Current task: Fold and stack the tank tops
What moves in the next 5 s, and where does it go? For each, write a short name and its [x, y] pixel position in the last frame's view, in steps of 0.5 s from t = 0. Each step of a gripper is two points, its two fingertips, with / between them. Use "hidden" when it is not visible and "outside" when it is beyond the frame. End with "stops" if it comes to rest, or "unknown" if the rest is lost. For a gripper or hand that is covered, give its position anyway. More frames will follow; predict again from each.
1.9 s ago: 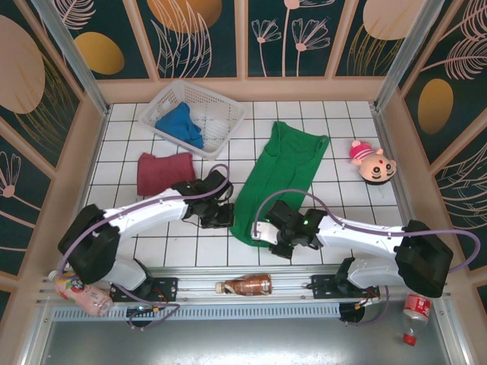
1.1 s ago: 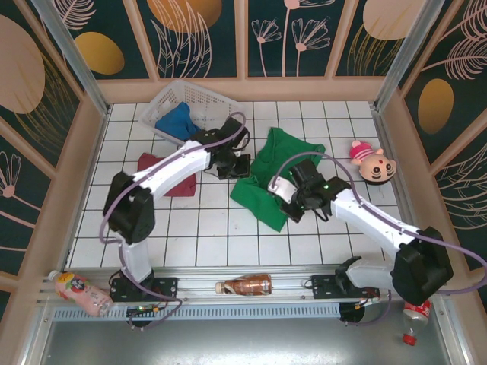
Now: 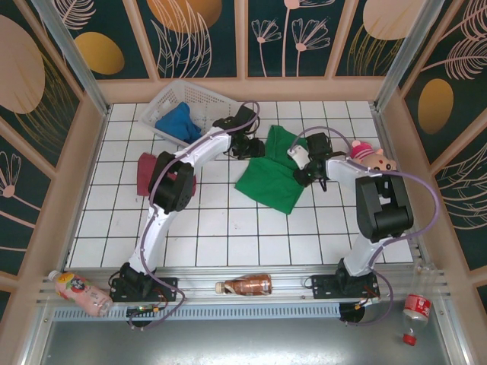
green tank top: [279, 168] [279, 168] [279, 168] [279, 168] [277, 172] [269, 181] [263, 184] [265, 178] [268, 174] [271, 172] [272, 170]
robot's left gripper: [250, 156]/[260, 154] [244, 145]/[259, 144] [222, 185]/[239, 182] [231, 189]/[243, 185] [241, 187]/[243, 187] [225, 193]/[225, 193] [230, 170]/[231, 170] [253, 145]/[255, 145] [261, 148]/[266, 147] [255, 137]/[269, 135] [244, 136]/[261, 135]
robot's right gripper: [298, 177]/[302, 174] [305, 166]/[315, 161] [272, 213]/[280, 197] [278, 216]/[285, 201] [281, 210]/[283, 208] [262, 224]/[262, 224] [263, 206]/[263, 206] [286, 181]/[286, 180] [297, 177]/[298, 176] [307, 161]/[316, 158] [295, 171]/[306, 173]

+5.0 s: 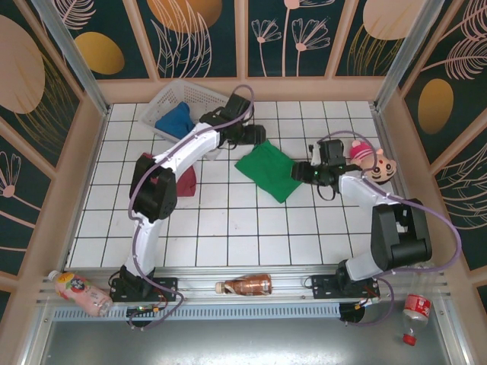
green tank top: [272, 170] [273, 170] [274, 170] [278, 170] [264, 177] [224, 195] [202, 180] [188, 170] [176, 157] [167, 163] [159, 173]
folded dark red tank top: [166, 175] [166, 175] [166, 175] [166, 175] [166, 175] [166, 175] [166, 175] [166, 175] [157, 174] stops
robot's left gripper: [244, 137]/[260, 136] [241, 157]/[257, 158] [246, 155]/[262, 156] [256, 160]/[261, 160] [252, 166]/[252, 166] [205, 180]/[206, 180] [179, 164]/[180, 164] [167, 152]/[168, 152] [160, 137]/[161, 137] [143, 149]/[144, 149] [123, 175]/[124, 175]
robot's right gripper: [294, 172]/[305, 174] [290, 185]/[299, 188] [298, 184]/[306, 187] [300, 183]/[309, 186] [299, 176]/[310, 180] [290, 165]/[300, 168] [282, 161]/[292, 163] [278, 159]/[289, 161] [277, 158]/[287, 160] [275, 159]/[285, 161] [270, 162]/[279, 163]

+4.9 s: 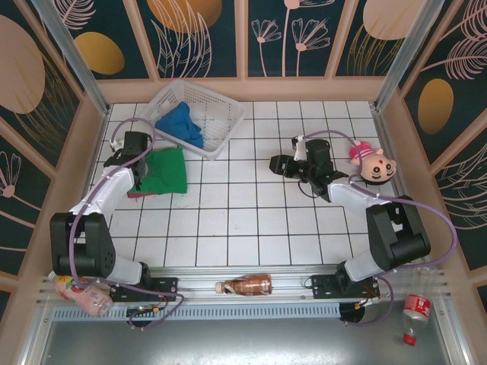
green tank top: [161, 172] [154, 176] [151, 177] [149, 177] stops
blue tank top: [180, 126] [180, 126] [180, 126] [180, 126] [180, 126] [181, 127] [183, 125] [209, 122] [249, 134] [254, 175] [253, 176]
robot's left gripper: [127, 170]/[128, 170] [118, 184]/[131, 179] [127, 167]/[147, 158] [145, 184]/[162, 176] [135, 155]/[154, 147] [168, 122]/[186, 116] [178, 116]/[178, 116] [194, 81]/[194, 80] [258, 65]/[259, 65] [260, 146]/[260, 146] [245, 150]/[262, 146]
robot's right gripper: [270, 161]/[280, 163] [271, 162]/[281, 163] [284, 155]/[295, 156] [287, 150]/[299, 150] [294, 148]/[308, 148] [286, 143]/[305, 143] [283, 145]/[302, 144] [283, 143]/[302, 143] [288, 136]/[307, 134] [291, 157]/[309, 154] [273, 200]/[290, 202]

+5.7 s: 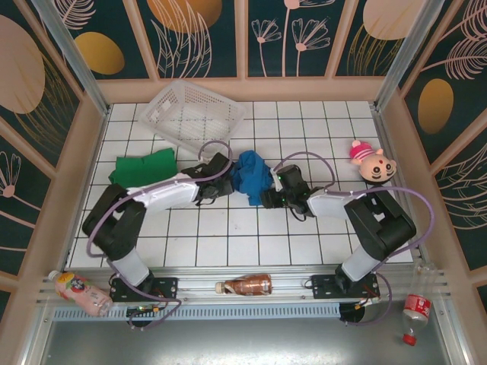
blue tank top: [252, 177] [255, 175] [262, 156] [267, 143] [273, 157] [279, 172] [281, 177] [291, 178] [310, 154] [291, 168] [267, 187]
robot's left gripper: [214, 188]/[227, 185] [225, 178]/[228, 177] [234, 125]/[235, 124] [196, 101]/[196, 101] [244, 138]/[246, 138] [233, 148]/[249, 148] [235, 189]/[248, 188] [249, 177]/[250, 177] [261, 96]/[261, 96] [259, 117]/[260, 117] [244, 127]/[253, 128]
robot's right gripper: [265, 196]/[279, 191] [272, 194]/[272, 194] [309, 149]/[309, 149] [348, 123]/[349, 123] [329, 161]/[329, 161] [328, 175]/[328, 175] [324, 178]/[324, 178] [326, 181]/[327, 181] [351, 143]/[351, 143] [279, 193]/[279, 192] [242, 232]/[251, 227]

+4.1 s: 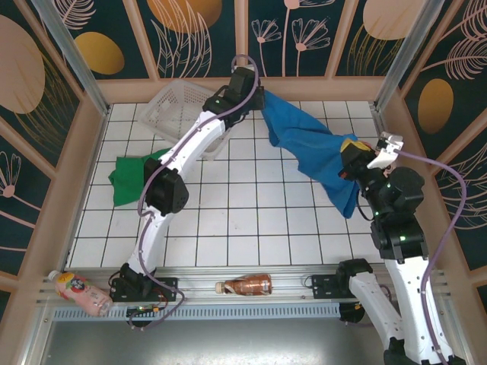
blue tank top: [314, 148] [285, 173] [267, 187] [266, 187] [266, 186] [269, 188] [273, 191] [278, 193] [285, 171] [292, 138] [298, 103]
robot's left gripper: [257, 95]/[258, 95] [257, 124]/[258, 124] [240, 128]/[252, 129] [249, 127]/[265, 127] [229, 210]/[245, 209] [214, 242]/[226, 240] [233, 249]/[245, 246] [254, 258]/[263, 255] [254, 219]/[254, 219] [210, 97]/[210, 97] [212, 51]/[212, 51]
robot's right gripper: [347, 140]/[347, 140] [266, 208]/[266, 208] [243, 225]/[253, 220] [293, 211]/[305, 214] [297, 213]/[303, 214] [317, 201]/[318, 201] [336, 196]/[336, 196] [337, 197]/[337, 197] [340, 179]/[340, 179] [383, 97]/[383, 97] [380, 67]/[380, 67]

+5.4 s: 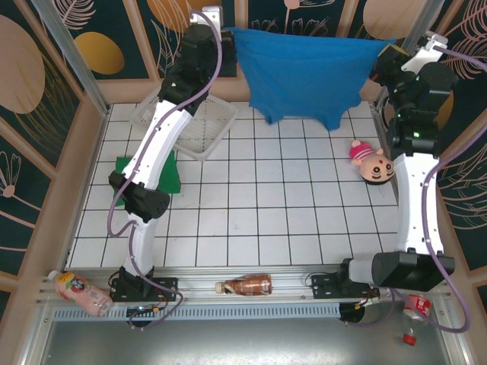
blue tank top: [304, 75] [279, 145] [269, 180] [267, 182] [266, 183] [265, 184] [252, 196] [251, 192] stops
robot's left gripper: [223, 32]/[224, 32] [215, 147]/[216, 147] [203, 208]/[207, 207] [190, 222]/[199, 220] [206, 200]/[218, 197] [199, 215]/[210, 213] [179, 211]/[191, 210] [181, 185]/[193, 187] [193, 184]/[208, 184] [242, 219]/[258, 220] [255, 252]/[270, 253]
robot's right gripper: [389, 47]/[389, 47] [325, 180]/[325, 180] [305, 236]/[305, 236] [306, 244]/[308, 246] [293, 207]/[299, 211] [286, 227]/[293, 230] [262, 248]/[270, 249] [291, 187]/[300, 190] [306, 174]/[316, 177] [305, 185]/[315, 188] [304, 188]/[308, 190]

